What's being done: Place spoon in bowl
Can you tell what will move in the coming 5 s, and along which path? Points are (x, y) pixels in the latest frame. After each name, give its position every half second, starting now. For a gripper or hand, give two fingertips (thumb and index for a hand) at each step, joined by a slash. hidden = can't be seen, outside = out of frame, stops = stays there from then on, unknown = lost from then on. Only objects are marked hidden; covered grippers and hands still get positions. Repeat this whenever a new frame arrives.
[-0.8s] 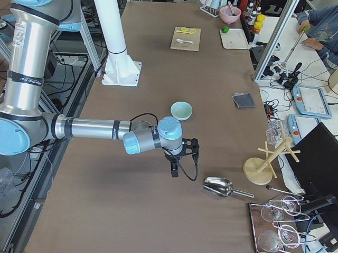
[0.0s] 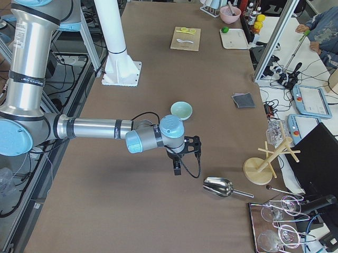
light green bowl: (181, 111) (181, 111) hidden hidden hidden (181, 107) (181, 94) (180, 82) (178, 74) (173, 69) (173, 69)
left gripper: (177, 175)/(177, 169) (184, 168)/(184, 163) (186, 160)/(186, 155) (186, 150)/(185, 144) (183, 133)/(182, 129) (181, 118)/(180, 114) (179, 104)/(179, 101) (178, 90)/(177, 88) (174, 81)/(174, 79) (170, 75)/(170, 73) (170, 75)/(170, 72)
right gripper: outside outside outside (193, 8)/(193, 6) (194, 17)/(194, 15) (193, 26)/(193, 23) (190, 33)/(190, 30) (186, 40)/(186, 37) (185, 43)/(185, 40) (185, 42)/(185, 41) (187, 44)/(187, 42)
human hand on the left: (307, 30)/(299, 32) (309, 31)/(302, 31) (319, 34)/(314, 35) (331, 37)/(328, 39) (332, 38)/(330, 40) (333, 38)/(331, 40) outside outside outside outside outside
human hand on the right: (312, 43)/(309, 46) (312, 43)/(309, 46) (320, 46)/(316, 49) (330, 50)/(326, 53) (332, 50)/(329, 54) stops

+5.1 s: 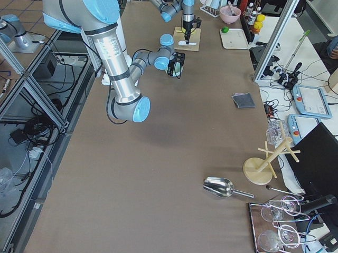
white spoon: (186, 43) hidden hidden hidden hidden hidden (177, 69) stops
left gripper: (170, 75)/(171, 72) (177, 86)/(177, 83) (183, 96)/(183, 93) (187, 104)/(187, 101) (191, 124)/(190, 120) (193, 149)/(193, 144) (195, 168)/(194, 163) (193, 172)/(193, 166) (192, 175)/(191, 169) (191, 175)/(190, 170) (189, 176)/(189, 170)
right gripper: (187, 44)/(187, 43) (183, 50)/(183, 48) (183, 52)/(183, 50) (189, 45)/(189, 43) outside outside outside outside outside outside outside
human hand on the left: outside outside outside outside outside outside (306, 34)/(300, 32) (305, 33)/(298, 35) (304, 33)/(297, 38) stops
human hand on the right: (333, 51)/(330, 55) (333, 52)/(330, 55) (333, 52)/(330, 56) (332, 53)/(329, 56) (328, 52)/(325, 55) (322, 51)/(319, 52) (317, 50)/(315, 50) outside outside outside (315, 48)/(311, 47)

